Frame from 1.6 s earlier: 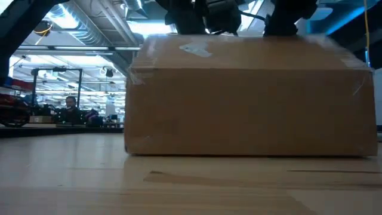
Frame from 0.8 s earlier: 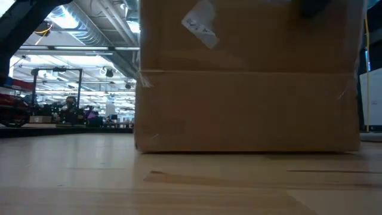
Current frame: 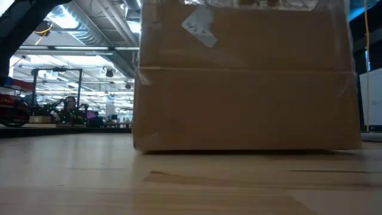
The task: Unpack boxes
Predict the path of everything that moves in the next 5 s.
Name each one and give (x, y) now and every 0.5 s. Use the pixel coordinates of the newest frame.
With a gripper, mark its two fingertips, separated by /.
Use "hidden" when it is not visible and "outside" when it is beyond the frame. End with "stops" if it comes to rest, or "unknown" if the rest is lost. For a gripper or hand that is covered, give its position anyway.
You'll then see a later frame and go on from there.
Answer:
brown cardboard box: (246, 81) (248, 80) (249, 80) (251, 81) (250, 99) (253, 110) (257, 110) (254, 101) (253, 88) (257, 82) (262, 81)
left gripper: (197, 93)/(204, 93) (197, 94)/(204, 94) (197, 96)/(204, 96) (198, 97)/(205, 97) (199, 100)/(206, 100) (199, 102)/(207, 102) (199, 100)/(207, 100) (199, 96)/(206, 96) (197, 91)/(205, 91) stops
right gripper: (286, 15)/(294, 15) (282, 17)/(289, 17) (276, 19)/(283, 19) (269, 30)/(276, 30) (261, 59)/(268, 59) (267, 88)/(275, 89) (266, 102)/(273, 104) (258, 89)/(267, 91) (265, 55)/(274, 55) (277, 41)/(284, 41) (285, 47)/(292, 47)

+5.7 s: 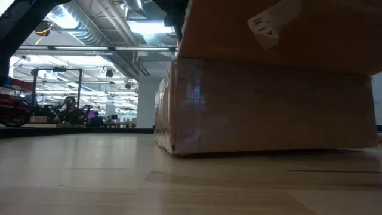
brown cardboard box: (270, 82) (270, 82) (272, 85) (275, 88) (275, 89) (272, 86) (273, 86) (269, 85) (264, 81) stops
left gripper: (198, 96)/(205, 96) (198, 96)/(205, 96) (199, 98)/(207, 98) (202, 102)/(209, 102) (201, 103)/(209, 103) (198, 100)/(205, 100) (196, 97)/(203, 97) (191, 94)/(198, 94) stops
right gripper: (292, 60)/(300, 60) (295, 64)/(302, 64) (296, 70)/(304, 70) (298, 77)/(305, 77) (297, 81)/(305, 81) (295, 81)/(303, 81) stops

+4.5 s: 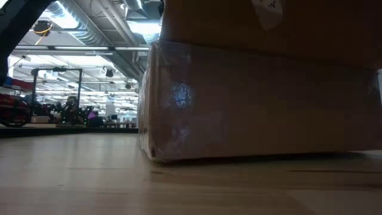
brown cardboard box: (263, 81) (263, 81) (263, 81) (263, 81) (264, 81) (266, 81) (268, 82) (267, 82) (267, 81) (266, 81) (271, 81)

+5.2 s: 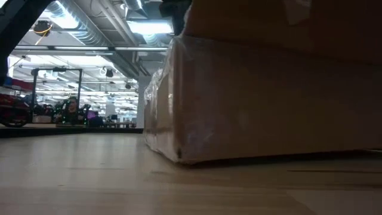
brown cardboard box: (274, 81) (277, 80) (274, 80) (264, 81) (253, 83) (244, 83) (242, 82) (242, 82) (247, 83) (249, 84) (250, 83)
left gripper: (191, 93)/(198, 93) (191, 92)/(198, 92) (191, 91)/(198, 91) (187, 88)/(194, 88) (179, 84)/(186, 84) (173, 80)/(180, 80) (170, 78)/(177, 78) (170, 78)/(177, 78) (174, 76)/(181, 76) (176, 73)/(183, 73) (178, 72)/(185, 72)

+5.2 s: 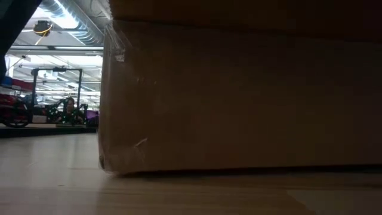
brown cardboard box: (252, 83) (251, 83) (247, 84) (250, 86) (259, 88) (273, 85) (305, 85) (318, 92) (328, 98) (326, 96) (319, 92)
left gripper: (179, 72)/(186, 72) (181, 70)/(188, 70) (182, 66)/(189, 66) (182, 53)/(189, 53) (177, 40)/(184, 40) (175, 53)/(183, 53) (184, 79)/(192, 78) (199, 98)/(207, 96) (224, 106)/(232, 103) (229, 101)/(235, 99) (213, 81)/(220, 80)
right gripper: (292, 81)/(300, 81) (292, 81)/(300, 81) (292, 81)/(300, 81) (294, 81)/(301, 81) (297, 81)/(304, 81) (301, 82)/(309, 82) (304, 85)/(312, 85) (307, 90)/(315, 90) (309, 96)/(318, 96) (307, 95)/(316, 95) (306, 94)/(315, 94)

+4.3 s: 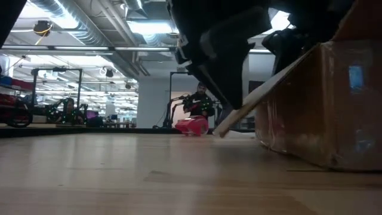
brown cardboard box: (328, 98) (321, 93) (315, 89) (310, 86) (308, 85) (287, 83) (242, 82) (159, 82) stops
left gripper: (235, 109)/(241, 107) (219, 89)/(226, 88) (203, 69)/(212, 68) (184, 44)/(193, 44) (170, 25)/(178, 24) outside outside outside outside outside outside
right gripper: (307, 96)/(316, 96) (306, 94)/(315, 94) (305, 93)/(314, 93) (304, 93)/(313, 93) (301, 87)/(310, 87) (293, 71)/(302, 71) (286, 54)/(295, 54) (298, 39)/(307, 39) (310, 27)/(319, 27) (313, 9)/(322, 9) outside

